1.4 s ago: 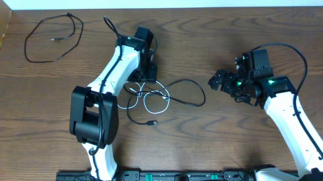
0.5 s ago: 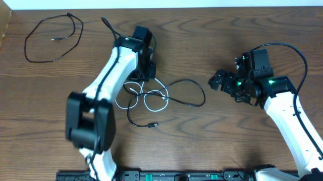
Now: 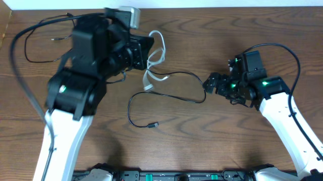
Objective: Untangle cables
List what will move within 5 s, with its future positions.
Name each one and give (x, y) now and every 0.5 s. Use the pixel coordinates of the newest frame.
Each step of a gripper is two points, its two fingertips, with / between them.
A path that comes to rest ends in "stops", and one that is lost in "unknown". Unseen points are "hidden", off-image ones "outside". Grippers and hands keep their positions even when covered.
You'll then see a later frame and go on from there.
white cable: (155, 61) (143, 45) (131, 29) (136, 37) (133, 35) (127, 32) (95, 44) (57, 59) (32, 89) (26, 96) (27, 96)
robot's left gripper: (151, 38)/(152, 39) (144, 28)/(145, 28) outside outside outside outside (16, 22)/(17, 21) outside outside outside outside
robot's right gripper: (203, 85)/(225, 93) (195, 89)/(217, 95) (195, 89)/(217, 95) (195, 88)/(217, 94) (195, 87)/(218, 93) (196, 88)/(218, 94) (195, 86)/(218, 92) stops

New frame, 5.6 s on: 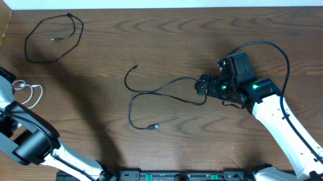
robot's left gripper: outside/(0, 85) (3, 97)/(12, 88) (16, 103)/(31, 87) outside/(4, 69) (0, 92)/(17, 74) (30, 79)/(40, 66) (28, 88)/(33, 83) (26, 89)/(28, 87) (20, 101)/(23, 99) (14, 121)/(25, 109) outside/(12, 98)

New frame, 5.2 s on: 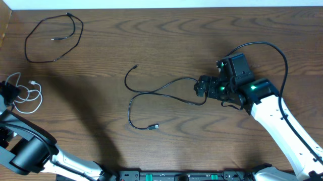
white cable: (25, 94) (26, 94) (25, 97) (22, 102) (21, 103) (21, 105) (23, 104) (26, 104) stops
robot's left gripper: outside/(14, 94) (20, 114)/(31, 97) (21, 117)/(23, 98) (22, 120)/(18, 102) (24, 112)/(16, 95) (35, 124)/(26, 106) (34, 101)/(14, 87) (29, 95)/(8, 82) (51, 68)/(36, 52) (116, 60)/(122, 43) (142, 76)/(161, 70)
robot's right gripper: (195, 87)/(218, 92) (195, 87)/(218, 92) (195, 87)/(218, 92) (195, 86)/(217, 91) (195, 87)/(218, 92) (195, 86)/(217, 91) (195, 86)/(217, 91) (195, 86)/(217, 91) (195, 86)/(217, 91) (195, 86)/(218, 92) (215, 82)/(238, 91)

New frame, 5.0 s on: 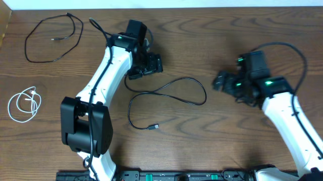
black USB cable: (159, 95) (159, 95) (159, 95) (159, 95) (159, 95) (160, 95) (154, 90) (140, 80) (127, 76) (120, 78) (114, 78)
robot's left gripper: (142, 76)/(161, 70) (173, 82)/(193, 83) (197, 97)/(216, 103) (196, 97)/(213, 105) (198, 100)/(208, 105) (203, 99)/(204, 100) (178, 50)/(179, 50) (124, 34)/(124, 33) (95, 33)/(96, 33) (92, 33)/(93, 32) (91, 43)/(92, 42)
robot's right gripper: (215, 82)/(238, 91) (247, 82)/(268, 96) (253, 84)/(274, 99) stops

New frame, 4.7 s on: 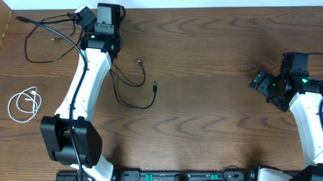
black USB cable: (118, 78) (112, 77) (112, 77) (112, 77) (112, 77) (112, 77) (110, 77) (104, 80) (100, 82) stops
robot's left gripper: (92, 35)/(92, 35) (93, 45)/(94, 45) (85, 56)/(102, 46) (96, 72)/(111, 61) (95, 72)/(113, 61) (110, 74)/(122, 67) (112, 71)/(113, 70) (96, 66)/(97, 66) (83, 81)/(91, 76) (84, 90)/(99, 79) (91, 93)/(99, 84)

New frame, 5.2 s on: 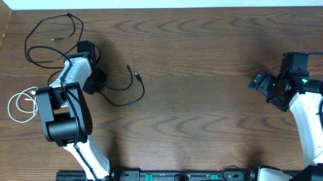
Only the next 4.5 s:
black USB cable: (98, 83) (105, 82) (116, 77) (112, 67) (104, 52) (105, 44) (107, 49) stops
robot's left gripper: (93, 91)/(100, 85) (107, 83)/(109, 80) (115, 76)/(116, 76) (110, 62)/(111, 62) (103, 48)/(104, 48) (100, 39)/(101, 40) (89, 40)/(109, 49) (82, 37)/(106, 39) (98, 59)/(119, 61) (106, 67)/(124, 78)

